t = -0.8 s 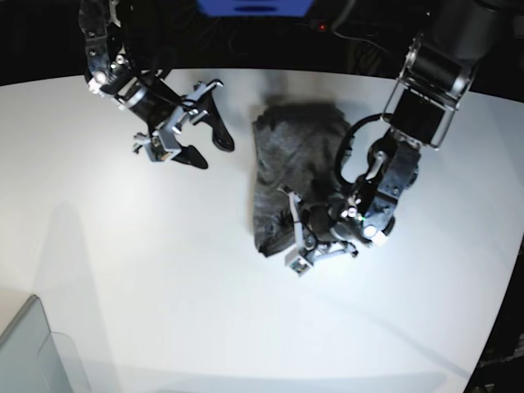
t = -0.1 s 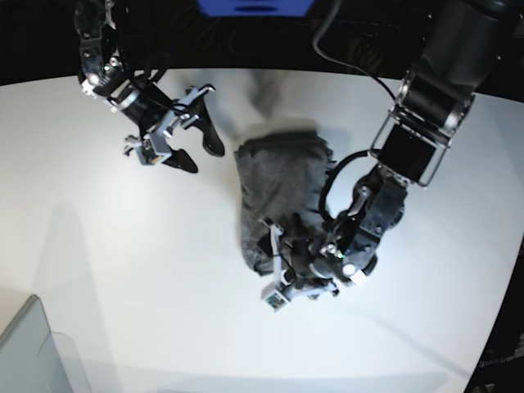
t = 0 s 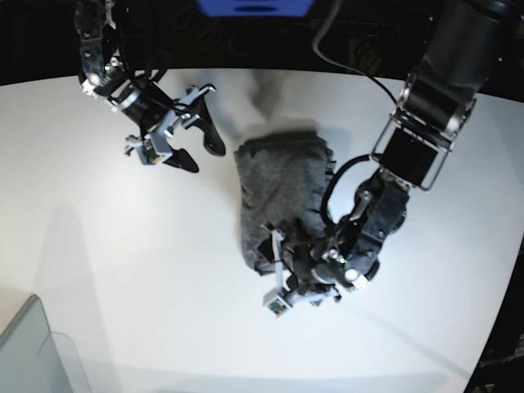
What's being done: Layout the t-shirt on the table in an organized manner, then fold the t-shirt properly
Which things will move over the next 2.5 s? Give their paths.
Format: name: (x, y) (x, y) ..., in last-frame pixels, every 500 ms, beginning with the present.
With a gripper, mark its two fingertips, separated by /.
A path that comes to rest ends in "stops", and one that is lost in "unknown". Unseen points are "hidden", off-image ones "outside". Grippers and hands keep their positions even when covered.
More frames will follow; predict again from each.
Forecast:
robot's left gripper: (286, 274)/(263, 250) (359, 284)/(332, 265) (477, 163)/(477, 163) (463, 47)/(463, 47) (360, 16)/(360, 16) (364, 57)/(364, 57)
robot's right gripper: (222, 151)/(200, 166) (222, 153)/(199, 168) (140, 149)/(137, 150) (60, 71)/(60, 70) (158, 28)/(157, 28) (151, 17)/(150, 17)

